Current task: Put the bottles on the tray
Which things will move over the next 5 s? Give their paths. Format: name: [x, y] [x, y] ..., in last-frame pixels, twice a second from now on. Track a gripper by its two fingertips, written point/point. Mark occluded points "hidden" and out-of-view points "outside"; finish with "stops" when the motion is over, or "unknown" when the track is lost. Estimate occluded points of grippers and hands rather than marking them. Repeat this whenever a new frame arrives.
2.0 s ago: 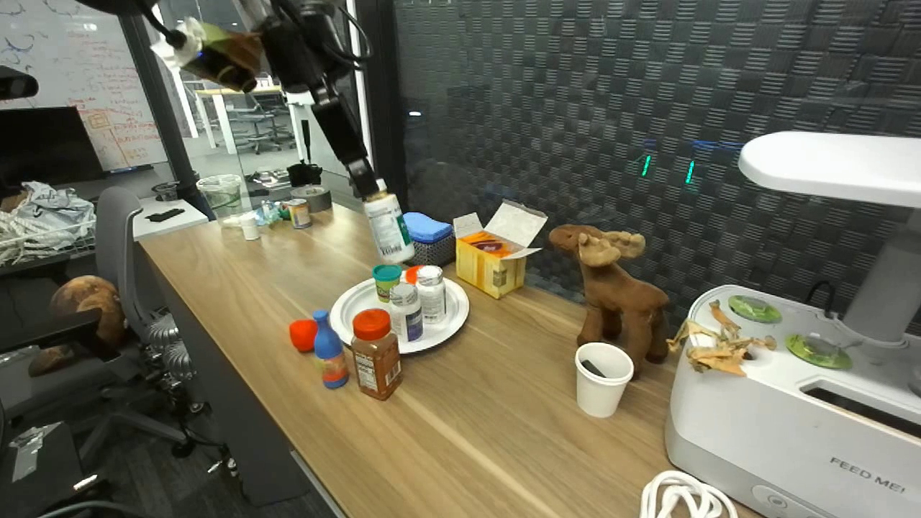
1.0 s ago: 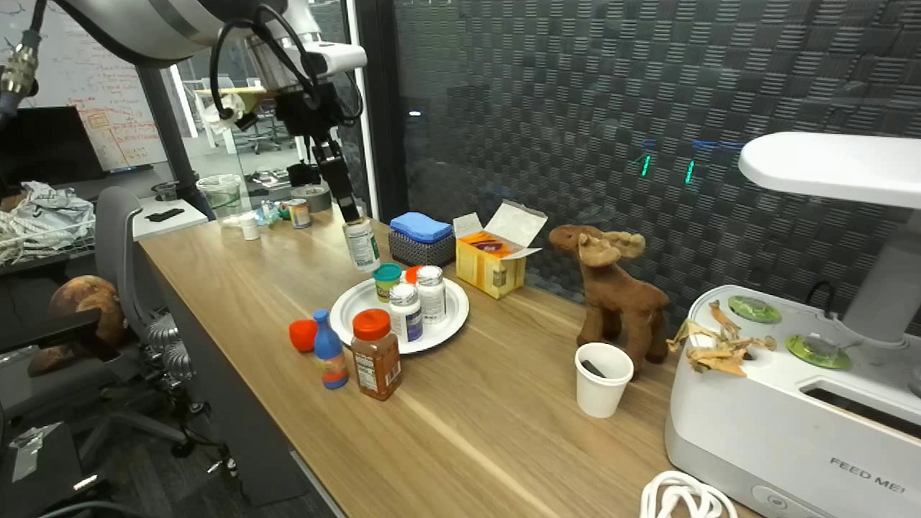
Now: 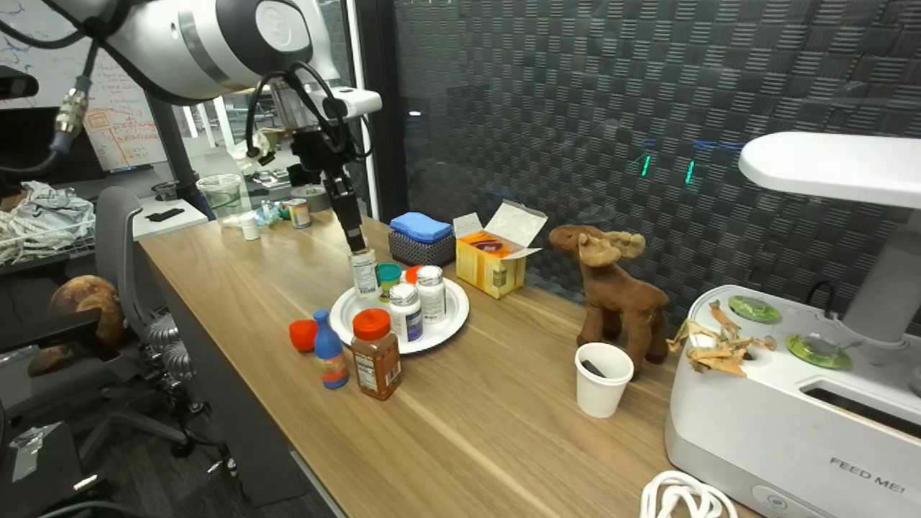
white bottle with green label: [366, 276] [387, 284] [399, 291] stops
spice jar with red lid: [376, 355] [376, 355] [376, 355] [376, 355] [376, 355] [376, 355] [376, 355] [376, 355] [381, 355] [387, 343] [352, 269]
gripper: [359, 248]/[356, 243] [380, 258]/[377, 251] [393, 269]/[389, 262] [396, 270]/[390, 259] [389, 234]/[377, 215] [369, 237]/[355, 218] [372, 313]/[355, 286] [370, 348]/[354, 314] [380, 343]/[371, 324] [386, 334]/[376, 317] [347, 243]/[340, 239]

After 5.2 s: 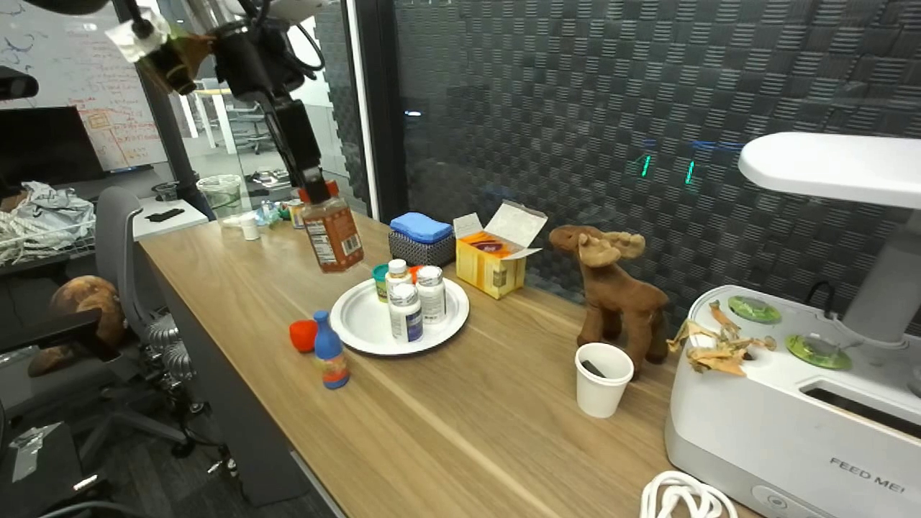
spice jar with red lid: [331, 229] [319, 234] [322, 248] [331, 257] [340, 263] [349, 269] [354, 275] [357, 278] [360, 280] [365, 282] [371, 281]
gripper: [324, 200]/[318, 200] [311, 203]/[302, 199] [327, 236]/[315, 230] [333, 238]/[320, 232] [344, 247]/[331, 240] [352, 256]/[339, 248] [358, 258]/[345, 251] [360, 262]/[347, 255] [363, 264]/[349, 256] [368, 268]/[354, 260] [376, 265]/[363, 257]

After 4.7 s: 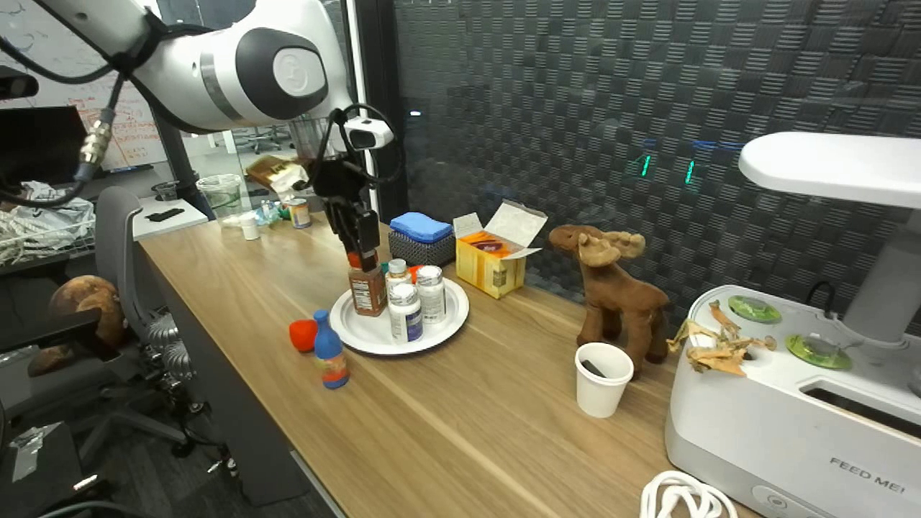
gripper: [370, 269]/[357, 260] [377, 266]/[364, 258] [377, 267]/[361, 257] [374, 252]/[349, 238] [353, 262]/[331, 243] [327, 291]/[314, 262] [314, 317]/[309, 281] [315, 333]/[314, 295] [322, 342]/[322, 304] [326, 337]/[327, 320] [329, 329]/[330, 320]

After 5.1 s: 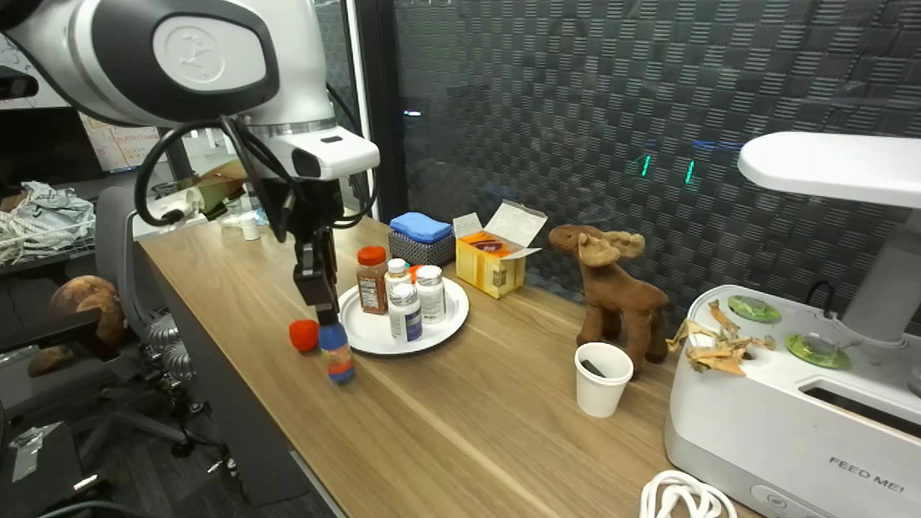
blue toy bottle: [335, 345] [349, 299] [358, 298] [365, 305] [372, 311] stops
gripper: [330, 322]/[331, 314] [345, 275]/[345, 269] [356, 277]/[355, 271] [364, 288]/[363, 282] [371, 293]/[370, 287] [374, 292]/[373, 286] [375, 300]/[371, 279] [377, 279]/[372, 253] [347, 228]/[349, 203] [258, 272]/[271, 244] [263, 332]/[271, 299]

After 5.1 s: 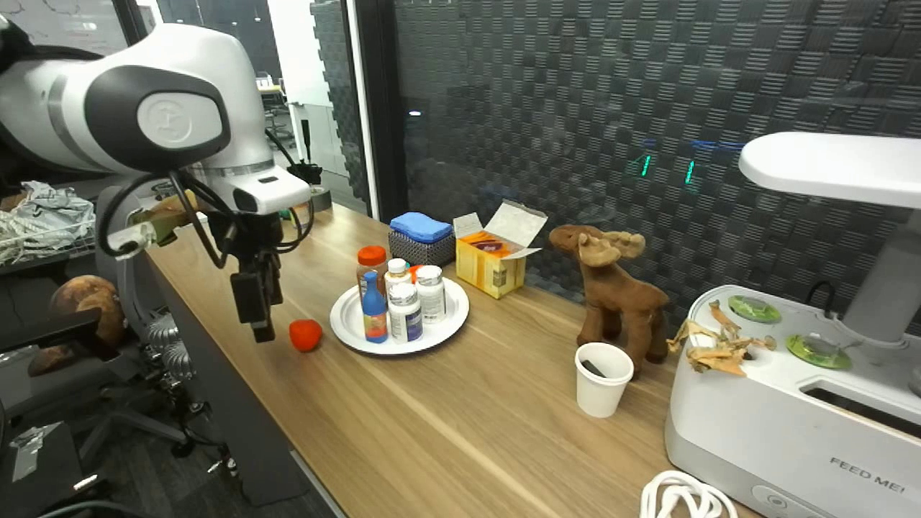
red toy strawberry: [305, 335] [305, 335] [301, 333] [302, 335] [301, 335] [310, 318] [323, 303] [337, 302] [353, 306] [371, 309] [371, 309]
gripper: [267, 337]/[274, 304] [298, 355]/[301, 321] [311, 338]/[312, 319] [293, 348]/[297, 317] [288, 347]/[291, 324] [298, 335]/[300, 317] [312, 308]/[312, 292] [330, 310]/[331, 294] [336, 314]/[337, 295] [321, 306]/[321, 277] [254, 283]/[251, 257]

